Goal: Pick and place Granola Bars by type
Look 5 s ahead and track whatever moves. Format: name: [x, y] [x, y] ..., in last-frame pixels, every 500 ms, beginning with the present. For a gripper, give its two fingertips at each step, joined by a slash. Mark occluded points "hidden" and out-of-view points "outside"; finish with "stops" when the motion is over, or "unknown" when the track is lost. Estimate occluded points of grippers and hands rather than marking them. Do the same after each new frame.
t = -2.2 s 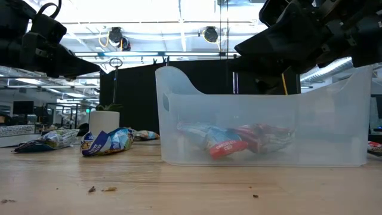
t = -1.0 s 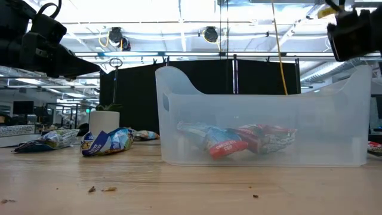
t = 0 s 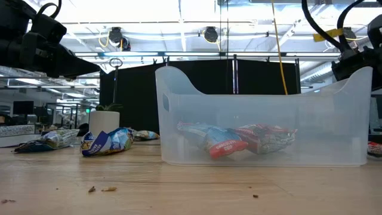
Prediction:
robot's right gripper: outside outside outside outside outside outside outside outside outside outside [347, 143]/[347, 143]

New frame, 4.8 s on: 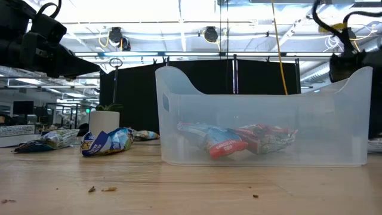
teal granola bar with red end: [370, 145] [365, 142] [307, 109] [289, 78] [283, 76] [286, 58] [289, 35] [293, 12] [280, 9] [273, 38] [273, 82]
robot's right gripper: [357, 141]/[357, 141] [331, 136]/[331, 136] [296, 96]/[296, 96] [283, 59]/[283, 59] [281, 57]/[280, 57] [282, 44]/[282, 44] outside outside outside [250, 9]/[250, 9] [255, 84]/[255, 84]

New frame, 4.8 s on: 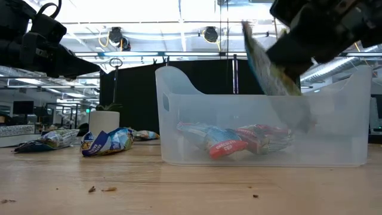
translucent plastic bin: [264, 122] [268, 122] [271, 122] [271, 122] [282, 124] stops
blue and red chocolate chip bar: [213, 139] [217, 139] [221, 140] [221, 140] [230, 140] [230, 140] [233, 140] [238, 139] stops
dark red granola bar: [263, 138] [264, 138] [264, 139] [263, 139] [271, 139] stops
teal granola bar with red end: [277, 79] [266, 87] [258, 94] [280, 100] [296, 116] [296, 116] [300, 125] [304, 129] stops
robot's right gripper: [255, 58]/[255, 58] [247, 92]/[247, 92] [236, 73]/[236, 73] [260, 78]/[260, 78] [268, 96]/[268, 96] [267, 96]/[267, 96] [253, 92]/[253, 102] [231, 41]/[228, 54] [257, 30]/[254, 39] [271, 69]/[273, 72] [278, 76]/[280, 79]

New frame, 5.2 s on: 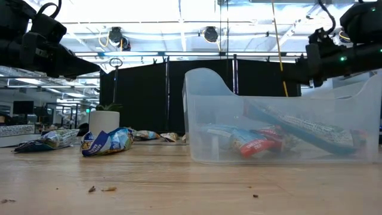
robot's left gripper: [99, 68]/[99, 68] [101, 48]/[101, 47] [102, 53]/[101, 52] [100, 65]/[100, 64] [100, 69]/[99, 69] [99, 69]/[99, 67] [85, 83]/[85, 81] [42, 112]/[41, 112] [44, 114]/[43, 113] [33, 123]/[29, 122] [29, 136]/[24, 139]
robot's right gripper: [277, 77]/[279, 79] [278, 78]/[280, 78] [280, 72]/[282, 74] [285, 68]/[286, 71] [288, 75]/[288, 79] stops

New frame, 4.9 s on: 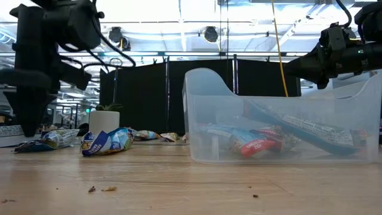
white and teal granola bar: [15, 136] [14, 136] [11, 135] [19, 126] [21, 37] hidden hidden hidden hidden hidden hidden
robot's left gripper: [31, 133]/[26, 135] [28, 138]/[22, 142] [17, 141]/[16, 141] [36, 128]/[35, 128] [48, 37]/[47, 36] outside outside outside outside outside outside

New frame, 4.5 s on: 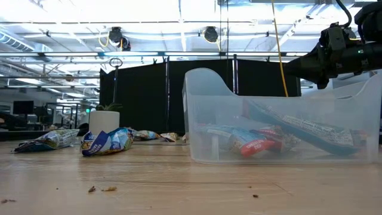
teal granola bar with navy end: [48, 141] [48, 141] [48, 141] [48, 141] [48, 141] [48, 141] [48, 141] [48, 141] [45, 142] [39, 140] [40, 130]
robot's left gripper: outside outside outside outside [5, 35]/outside [67, 78]/[70, 74] [58, 120]/[66, 118] [64, 130]/[71, 126] [59, 137]/[66, 134] [53, 141]/[56, 139] [63, 135]/[64, 135]

